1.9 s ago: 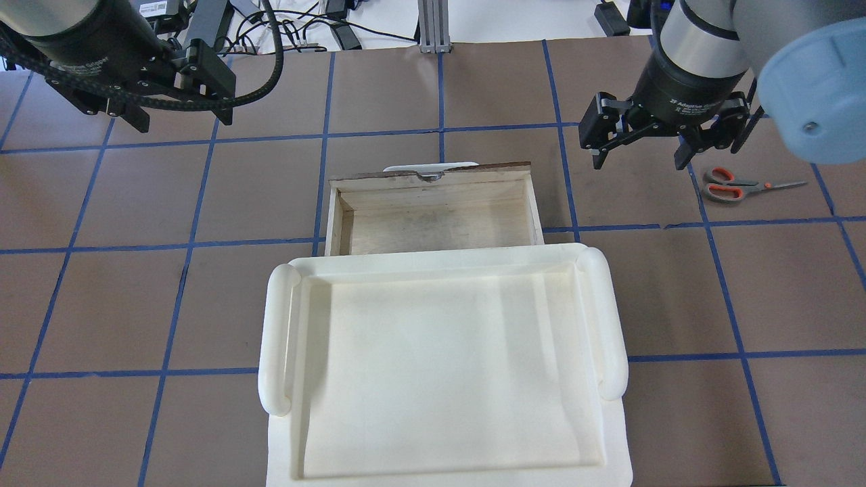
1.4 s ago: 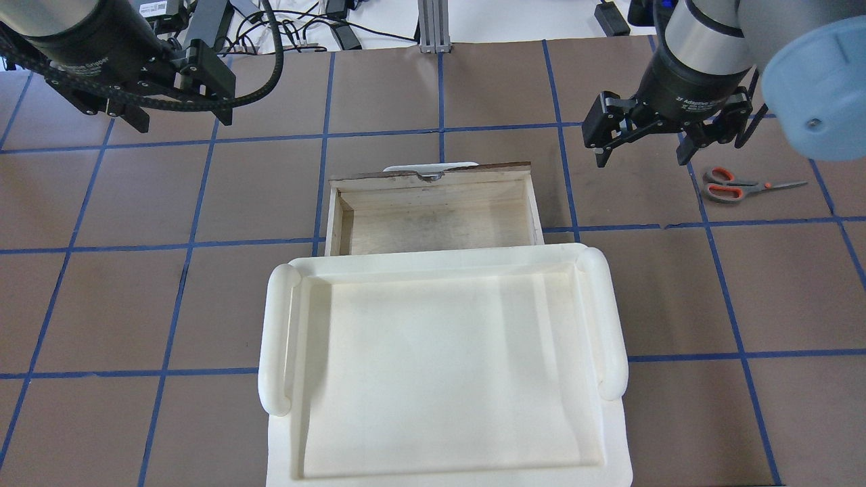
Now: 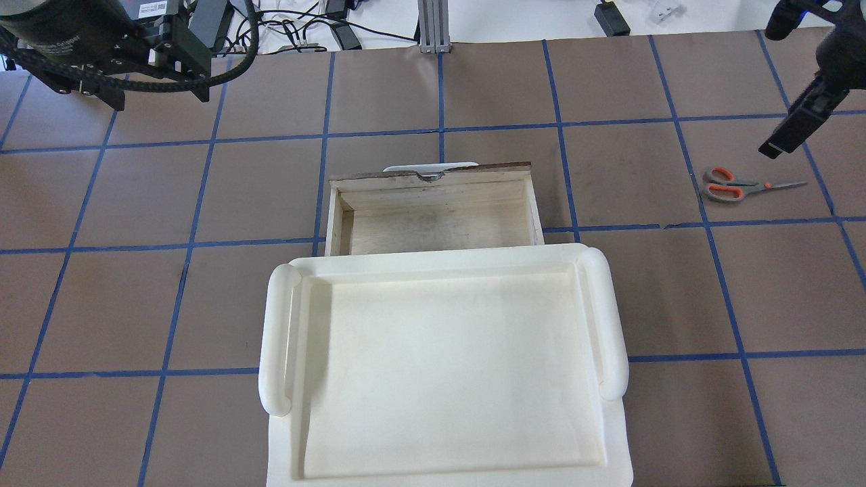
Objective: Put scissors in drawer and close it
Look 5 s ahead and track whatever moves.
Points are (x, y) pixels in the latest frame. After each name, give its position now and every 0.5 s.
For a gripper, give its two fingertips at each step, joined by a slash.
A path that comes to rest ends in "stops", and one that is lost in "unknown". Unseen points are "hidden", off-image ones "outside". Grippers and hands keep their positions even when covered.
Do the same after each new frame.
scissors with orange and grey handles: (748, 185) (748, 185) (748, 185) (748, 185) (748, 185) (748, 185) (748, 185) (748, 185) (746, 183) (754, 172) (763, 156)
robot's left gripper: (126, 103)/(204, 95) (147, 115)/(220, 106) (165, 121)/(235, 113) (173, 130)/(241, 122) (180, 137)/(248, 129) (192, 132)/(260, 125) stops
robot's right gripper: (767, 150)/(802, 106) (783, 167)/(806, 125) (770, 170)/(784, 131) (782, 176)/(783, 134) (791, 181)/(785, 139) (779, 186)/(766, 145) (768, 193)/(753, 153) (765, 198)/(749, 160) (758, 189)/(750, 172) (759, 183)/(753, 169) (779, 159)/(774, 146)

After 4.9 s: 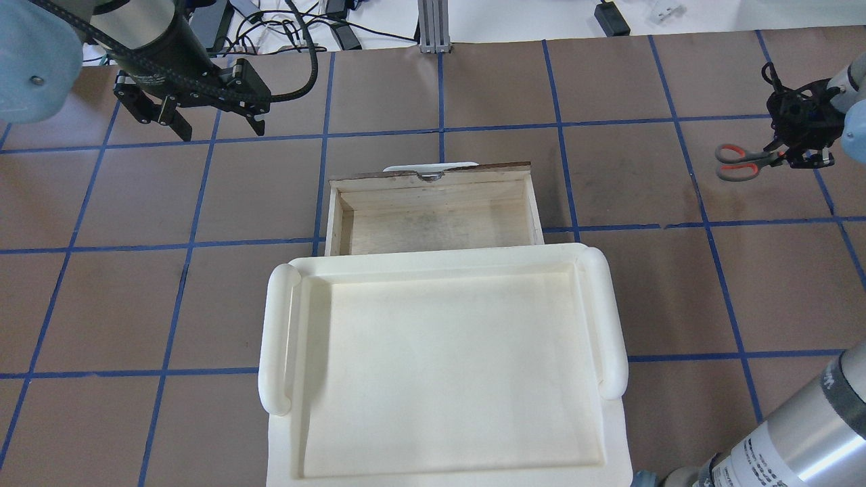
scissors with orange and grey handles: (763, 160) (766, 136) (719, 115) (642, 110) (533, 134) (468, 172) (446, 196) (434, 215) (432, 226) stops
robot's left gripper: (192, 136)/(260, 130) (192, 136)/(260, 130) (192, 136)/(260, 130) (193, 136)/(260, 130) (193, 136)/(260, 130) (192, 136)/(259, 130) (192, 136)/(260, 131) (191, 136)/(258, 131) (191, 137)/(258, 131) (197, 134)/(263, 128) (259, 117)/(323, 110)
robot's right gripper: (777, 161)/(772, 149) (780, 137)/(774, 124) (733, 116)/(727, 101) (655, 115)/(650, 100) (547, 142)/(547, 126) (480, 182)/(479, 166) (447, 215)/(445, 200) (445, 226)/(443, 211) (442, 226)/(438, 189) (455, 192)/(477, 141) (477, 150)/(533, 128)

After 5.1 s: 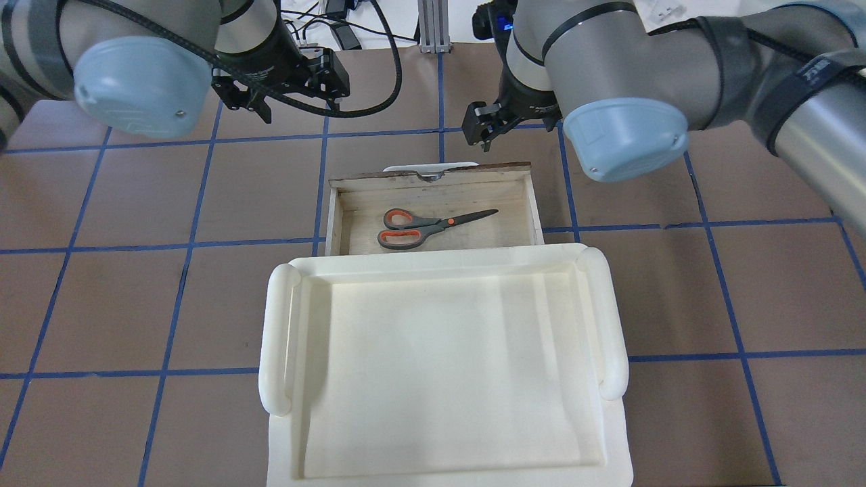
scissors with orange and grey handles: (432, 226) (432, 226) (432, 226) (432, 226) (432, 226) (432, 226) (432, 226) (432, 226) (433, 230) (434, 240) (434, 248)
wooden drawer with white handle: (433, 215) (433, 215) (433, 215) (433, 215) (433, 215) (433, 215) (433, 215) (433, 216) (434, 219) (434, 229) (434, 248)
robot's left gripper: (271, 117)/(334, 109) (337, 116)/(396, 105) (374, 96)/(430, 93) (391, 96)/(444, 91) (396, 118)/(446, 111) (406, 147)/(452, 141) (414, 169)/(460, 164) (411, 185)/(456, 183) (413, 193)/(459, 190) (416, 199)/(464, 196) (412, 213)/(462, 210)
robot's right gripper: (487, 146)/(546, 127) (593, 132)/(664, 132) (614, 134)/(688, 138) (617, 137)/(694, 140) (621, 138)/(699, 141) (621, 138)/(699, 141) (621, 138)/(699, 141) (621, 140)/(699, 142) (620, 144)/(697, 147) stops

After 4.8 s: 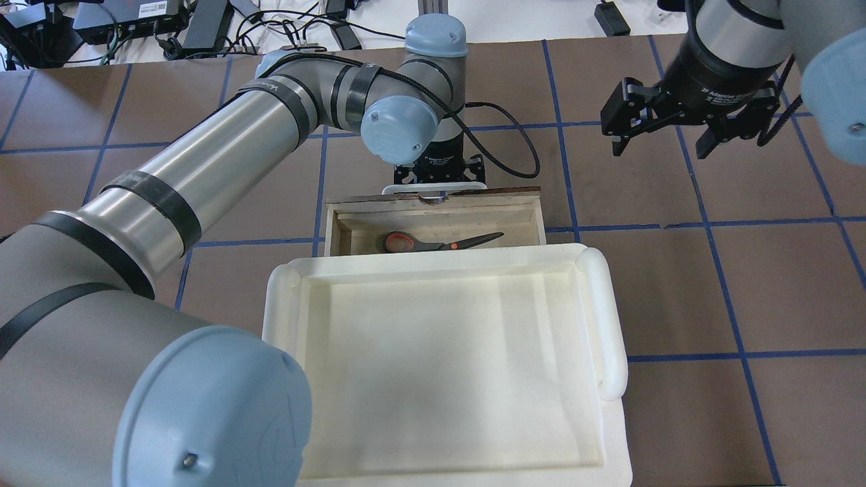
wooden drawer with white handle: (434, 237) (434, 264) (437, 291) hidden hidden hidden hidden hidden hidden hidden hidden
robot's left gripper: (415, 207)/(463, 204) (408, 230)/(459, 228) (411, 254)/(463, 252) (417, 271)/(471, 269) (423, 278)/(477, 274) (418, 270)/(472, 267) (404, 225)/(458, 220) (383, 183)/(444, 176) (355, 168)/(425, 172) (282, 140)/(352, 138) (215, 132)/(288, 127)
robot's right gripper: (619, 149)/(696, 152) (621, 151)/(699, 154) (622, 151)/(700, 153) (622, 153)/(700, 152) (623, 153)/(700, 152) (623, 153)/(701, 152) (629, 154)/(707, 151) (631, 154)/(709, 151) (637, 155)/(716, 150) stops

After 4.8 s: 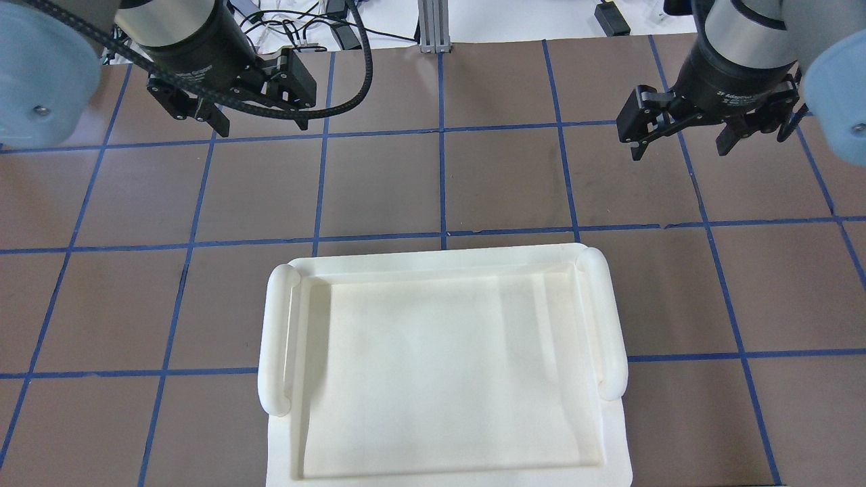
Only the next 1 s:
robot's left gripper: (234, 132)/(306, 125) (208, 141)/(281, 140) (193, 97)/(266, 102)

